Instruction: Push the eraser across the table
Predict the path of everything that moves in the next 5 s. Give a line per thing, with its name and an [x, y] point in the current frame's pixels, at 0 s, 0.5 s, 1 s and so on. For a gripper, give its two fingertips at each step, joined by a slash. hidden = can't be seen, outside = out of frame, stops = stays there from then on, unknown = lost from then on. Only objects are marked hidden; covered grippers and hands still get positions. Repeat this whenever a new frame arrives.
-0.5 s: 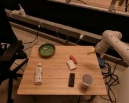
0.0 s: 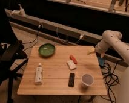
robot's right gripper: [90, 55]/[102, 58] [90, 55]/[102, 58] [90, 55]/[102, 58] [90, 56]/[101, 58] [91, 57]/[98, 58] [92, 60]/[99, 62] [91, 60]/[98, 61] [88, 62]/[95, 63] [86, 63]/[94, 63] [87, 66]/[95, 66] [85, 65]/[93, 66]

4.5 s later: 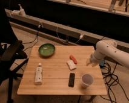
robot's right gripper: [87, 66]/[95, 66] [85, 65]/[93, 66] [86, 67]/[91, 67] [86, 69]/[91, 70] [85, 70]/[91, 70] [83, 73]/[84, 73] [79, 75]/[84, 75] [80, 76]/[85, 77] [79, 76]/[84, 77] [81, 76]/[82, 76] [77, 78]/[78, 78]

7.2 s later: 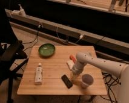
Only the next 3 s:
black rectangular eraser: [67, 82] [67, 82] [67, 82] [64, 82] [61, 83] [57, 85] [54, 85]
robot's right gripper: [72, 80]/[76, 79] [70, 80]/[74, 79] [75, 80]/[76, 80] [70, 81]/[71, 81] [65, 83]/[65, 83] [58, 83]/[59, 83] [56, 85]/[57, 84]

